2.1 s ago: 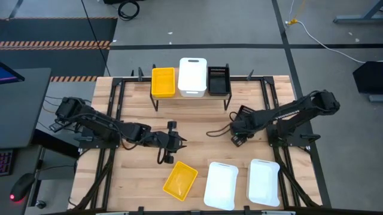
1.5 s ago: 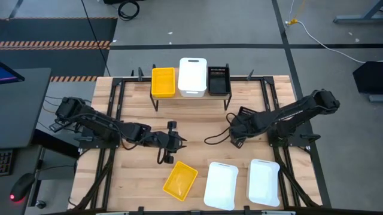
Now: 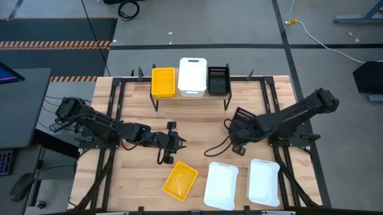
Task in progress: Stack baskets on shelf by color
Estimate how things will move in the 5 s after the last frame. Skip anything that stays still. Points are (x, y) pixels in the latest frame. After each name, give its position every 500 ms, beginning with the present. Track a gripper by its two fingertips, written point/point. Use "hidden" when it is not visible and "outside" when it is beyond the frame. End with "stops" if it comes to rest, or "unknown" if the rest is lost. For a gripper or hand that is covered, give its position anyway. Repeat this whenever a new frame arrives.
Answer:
black perforated basket: (242, 124) (231, 99) (223, 79) (219, 77) (221, 77) (220, 78) stops
white plastic basket: (221, 186) (221, 186) (221, 186) (221, 186) (221, 186) (221, 186) (221, 186) (221, 186) (221, 186) (224, 183) (226, 167)
robot's left gripper: (187, 141)/(187, 146) (188, 141)/(187, 146) (194, 134)/(194, 139) (188, 118)/(188, 123) (185, 118)/(186, 123) stops
robot's right gripper: (237, 138)/(237, 138) (230, 118)/(230, 118) (221, 96)/(221, 96) (220, 92)/(220, 92) (223, 92)/(223, 91) (220, 93)/(220, 90) (224, 111)/(224, 106) (229, 153)/(229, 147) (227, 168)/(227, 163) (229, 172)/(229, 167) (223, 153)/(224, 148)

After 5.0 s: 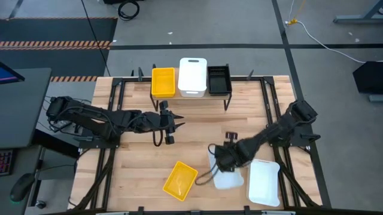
white plastic basket: (226, 167) (223, 155) (220, 143) (220, 143) (220, 143) (223, 143) (214, 124) (202, 99) (190, 74) (190, 70) (192, 69)
robot's left gripper: (184, 117)/(185, 122) (184, 117)/(185, 122) (184, 118)/(185, 123) (184, 119)/(185, 124) (184, 119)/(185, 124) (184, 119)/(185, 124) (183, 119)/(184, 124) (176, 115)/(178, 120) stops
robot's right gripper: (223, 153)/(224, 148) (219, 134)/(220, 130) (230, 166)/(229, 161) (229, 166)/(227, 158) (228, 168)/(227, 160) (227, 164)/(227, 162) (220, 163)/(220, 163) (209, 135)/(209, 135) (194, 96)/(194, 96) (193, 84)/(193, 84) (192, 84)/(192, 84)

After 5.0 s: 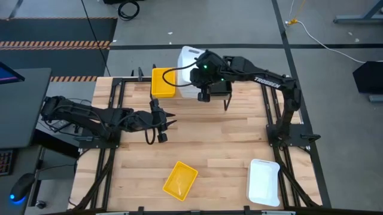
robot's left gripper: (176, 115)/(177, 120) (176, 115)/(177, 120) (176, 115)/(177, 120) (176, 115)/(177, 120) (176, 115)/(177, 120) (177, 112)/(178, 117) (184, 97)/(185, 104) (190, 77)/(190, 88) (192, 83)/(191, 92) (195, 83)/(194, 88) (196, 84)/(196, 85)
robot's right gripper: (192, 84)/(192, 84) (197, 84)/(197, 83) (197, 86)/(197, 83) (200, 89)/(201, 85) (213, 114)/(213, 109) (214, 147)/(215, 143) (213, 154)/(214, 150) (213, 155)/(214, 151) (214, 150)/(214, 146) stops

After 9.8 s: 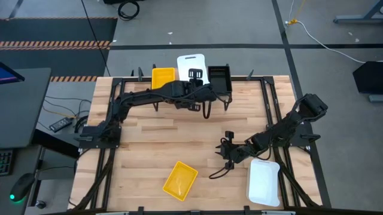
white plastic basket: (263, 182) (263, 182) (263, 182) (263, 182) (263, 182) (263, 182) (263, 182) (263, 182) (257, 175) (234, 150) (230, 145)
robot's left gripper: (199, 82)/(199, 87) (196, 85)/(196, 90) (192, 86)/(192, 90) (189, 86)/(190, 91) (190, 84)/(191, 89) (201, 104)/(202, 109) (214, 124)/(214, 130) (213, 130)/(212, 134) (212, 129)/(211, 133) (205, 125)/(205, 130) (219, 141)/(218, 146)
robot's right gripper: (216, 152)/(216, 148) (215, 152)/(215, 148) (216, 152)/(216, 148) (216, 152)/(216, 148) (215, 152)/(215, 148) (223, 145)/(223, 140) (246, 157)/(246, 152) (261, 176)/(261, 171) (245, 167)/(244, 163) (215, 135)/(216, 131) (248, 144)/(250, 140)

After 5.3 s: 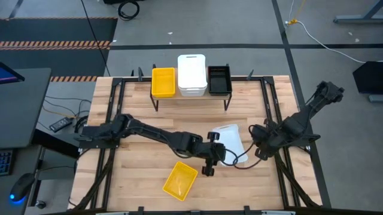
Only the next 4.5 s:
white plastic basket: (230, 145) (230, 145) (230, 145) (223, 141) (220, 139) (214, 131) (205, 115) (197, 96) (190, 77) (190, 66)
robot's left gripper: (222, 152)/(222, 158) (228, 159)/(226, 170) (228, 158)/(227, 168) (225, 158)/(225, 164) (222, 163)/(222, 163) (214, 158)/(214, 158) (202, 142)/(202, 142) (191, 126)/(191, 127) (186, 104)/(186, 105) (183, 90)/(182, 90)
robot's right gripper: (254, 144)/(255, 140) (253, 143)/(254, 139) (252, 142)/(253, 138) (252, 142)/(253, 137) (252, 141)/(253, 137) (252, 141)/(253, 137) (252, 141)/(253, 137) (252, 141)/(253, 136) (247, 147)/(247, 143) (239, 150)/(239, 146)

